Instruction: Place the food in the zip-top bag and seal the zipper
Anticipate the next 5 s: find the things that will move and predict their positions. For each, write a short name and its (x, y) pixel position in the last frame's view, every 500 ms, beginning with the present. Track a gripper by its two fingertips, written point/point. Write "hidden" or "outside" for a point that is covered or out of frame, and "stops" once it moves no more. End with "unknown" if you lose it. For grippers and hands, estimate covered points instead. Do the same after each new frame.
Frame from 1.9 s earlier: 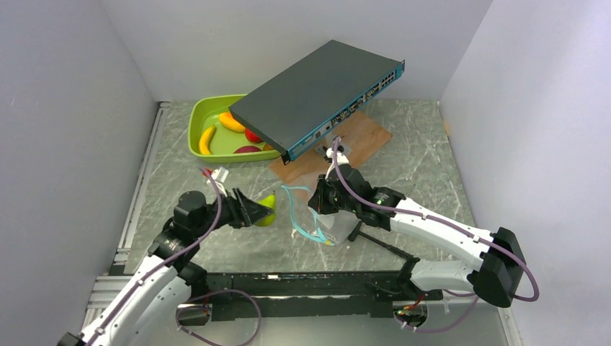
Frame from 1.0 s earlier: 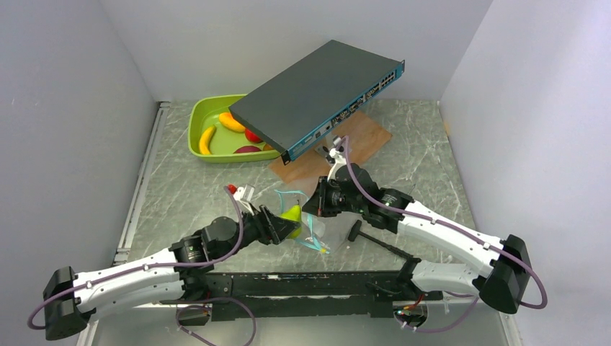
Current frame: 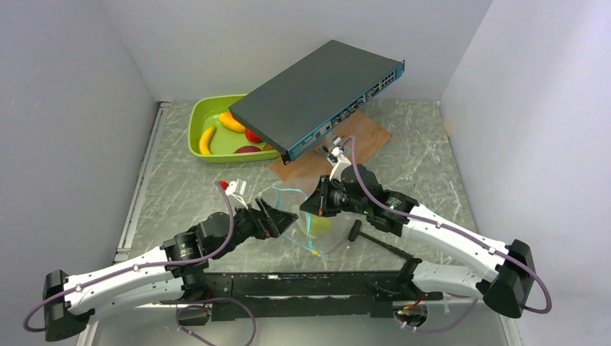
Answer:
green pear: (318, 225) (328, 222) (328, 222) (328, 221) (329, 219) (330, 218) (330, 217) stops
orange mango: (232, 121) (232, 121) (232, 121) (232, 121) (232, 121) (232, 121) (232, 121) (233, 122) (219, 114) (191, 128) (232, 192)
robot's left gripper: (279, 215)/(296, 215) (259, 217)/(278, 217) (230, 216)/(254, 207) (189, 171)/(206, 152) (187, 124)/(204, 108) (212, 123)/(224, 108) (232, 127)/(237, 107) (233, 128)/(237, 113) (214, 121)/(220, 109) (174, 138)/(186, 128) (231, 199)/(240, 198)
robot's right gripper: (301, 206)/(302, 206) (306, 203)/(306, 203) (310, 202)/(310, 202) (311, 202)/(311, 202) (312, 200)/(313, 200) (312, 201)/(312, 201) (313, 200)/(313, 200) (314, 199)/(314, 199) (313, 197)/(313, 197) (310, 198)/(310, 198) (308, 200)/(308, 200)

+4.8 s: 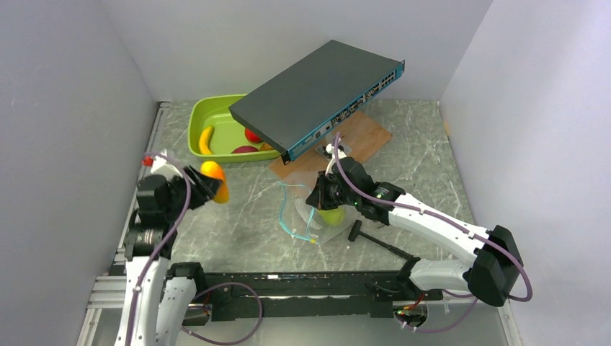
green pear: (332, 214) (334, 213) (334, 212) (327, 225) (330, 230) (333, 228) stops
orange mango: (216, 183) (267, 211) (288, 218) (287, 213) (305, 225) (313, 229) stops
clear zip-top bag with blue zipper: (316, 210) (318, 209) (317, 212) (308, 218) (307, 220) (310, 216) stops
robot's left gripper: (208, 186)/(220, 181) (262, 211)/(268, 214) (288, 220)/(293, 219) (285, 216)/(288, 211) (279, 211)/(284, 201) (259, 200)/(267, 199) (219, 209)/(241, 202) (198, 175)/(221, 161) (205, 124)/(214, 107) (229, 118)/(240, 104) (245, 131)/(257, 118)
robot's right gripper: (308, 201)/(308, 201) (307, 198)/(307, 198) (306, 200)/(306, 200) (295, 209)/(296, 209) (291, 214)/(291, 214) (298, 202)/(299, 202) (301, 202)/(301, 202) stops

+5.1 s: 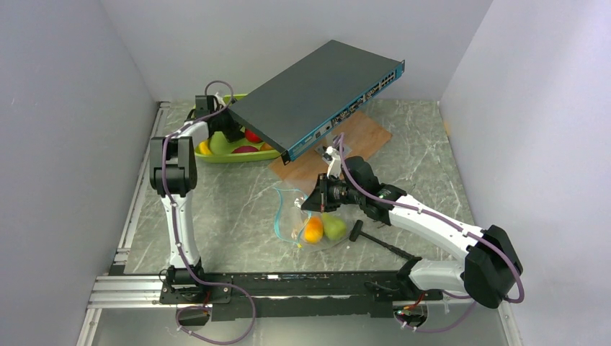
green pear: (334, 227) (334, 226) (335, 226) (336, 225) (337, 225) (338, 224) (339, 224) (337, 223) (335, 222) (330, 223) (315, 228)
orange mango: (314, 229) (315, 229) (317, 229) (317, 228) (318, 226) (320, 225) (322, 225) (320, 225) (318, 224) (314, 223) (304, 219)
red apple: (253, 134) (249, 138) (221, 133) (242, 176) (278, 218) (292, 220) (298, 224) (301, 224) (302, 221) (305, 215) (306, 205)
robot's left gripper: (246, 135)/(258, 122) (249, 139)/(255, 131) (207, 125)/(215, 116) (237, 181)/(246, 182) (273, 220)/(280, 221) (285, 215)/(297, 216) (282, 211)/(300, 211) (275, 208)/(291, 209) (273, 225)/(282, 224) (288, 217)/(288, 217) (295, 215)/(295, 215)
robot's right gripper: (302, 206)/(303, 206) (303, 206)/(303, 205) (309, 207)/(309, 207) (308, 210)/(308, 210) (308, 207)/(309, 207) (307, 203)/(308, 203) (307, 203)/(308, 203) (308, 203)/(308, 203) (307, 200)/(307, 200) (310, 198)/(310, 198) (317, 186)/(317, 186)

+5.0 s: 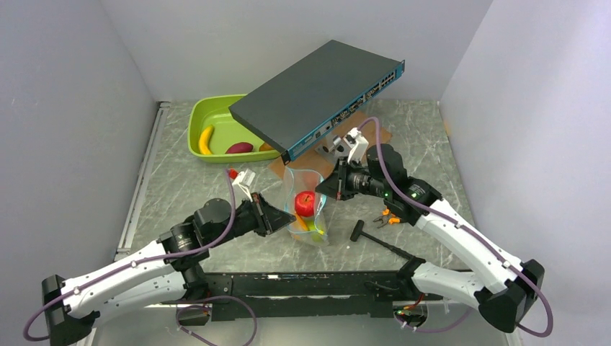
green pear: (314, 228) (340, 221) stops
orange mango: (303, 219) (319, 212) stops
red apple: (306, 204) (320, 186) (321, 189) stops
brown potato: (270, 146) (270, 146) (270, 146) (270, 146) (270, 146) (258, 147) (245, 148) (245, 149) (245, 152) stops
clear zip-top bag with blue zipper: (307, 205) (320, 203) stops
green plastic tray: (239, 128) (239, 128) (239, 128) (239, 128) (239, 128) (226, 131) (214, 134) stops
yellow banana: (206, 141) (206, 141) (206, 141) (206, 141) (206, 141) (193, 145) (180, 150) stops
reddish-purple sweet potato: (240, 149) (240, 149) (240, 149) (240, 149) (240, 149) (228, 151) (216, 154) (215, 154) (210, 155) stops
robot's left gripper: (294, 216)/(294, 216) (250, 218)/(272, 215) (211, 200)/(236, 190) (194, 155)/(208, 140) (216, 112)/(225, 100) (206, 144)/(220, 131) (201, 144)/(215, 133) (233, 144)/(249, 135) (239, 149)/(252, 142) (239, 146)/(242, 145) (232, 147)/(246, 138)

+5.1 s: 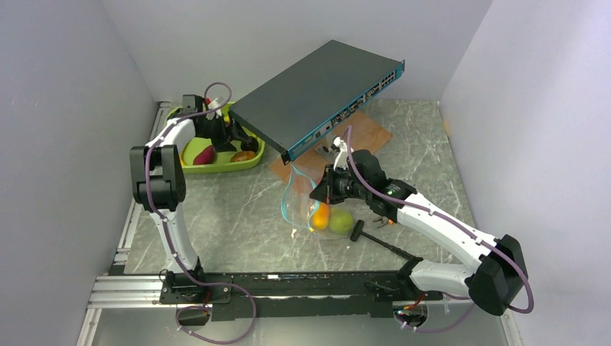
brown potato: (243, 156) (244, 154) (231, 150) (227, 165) (265, 201) (294, 214) (296, 208) (316, 215) (322, 211) stops
robot's left gripper: (236, 149)/(250, 141) (239, 158)/(251, 151) (228, 147)/(231, 145) (217, 166)/(223, 163) (257, 198)/(261, 199) (284, 206)/(290, 206) (284, 203)/(292, 201) (278, 200)/(295, 197) (243, 205)/(266, 201) (221, 209)/(245, 198) (193, 173)/(211, 156)

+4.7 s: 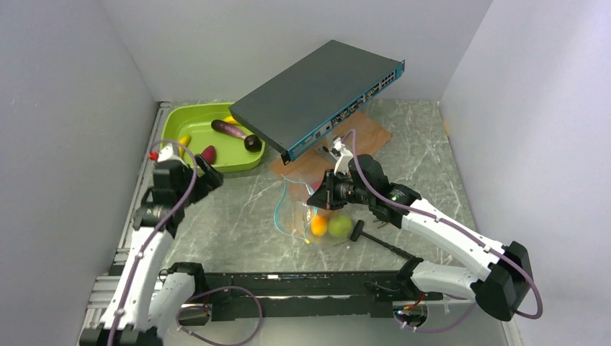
purple eggplant: (229, 129) (229, 129) (229, 129) (229, 129) (230, 129) (233, 129) (188, 116) (208, 151) (235, 186) (241, 186) (273, 195)
robot's left gripper: (199, 190)/(221, 176) (197, 153)/(208, 133) (213, 139)/(220, 118) (224, 142)/(230, 123) (227, 135)/(230, 124) (230, 132)/(231, 125) (187, 124)/(187, 117) (202, 145)/(205, 141) (239, 194)/(240, 194) (240, 184)/(240, 186) (273, 195)/(275, 198)
robot's right gripper: (308, 201)/(309, 201) (313, 200)/(313, 200) (314, 200)/(314, 200) (310, 207)/(310, 207) (311, 207)/(312, 207) (313, 207)/(313, 207) (313, 204)/(314, 204) (310, 209)/(310, 209) (302, 215)/(303, 215) (296, 203)/(296, 203) (296, 200)/(296, 200)

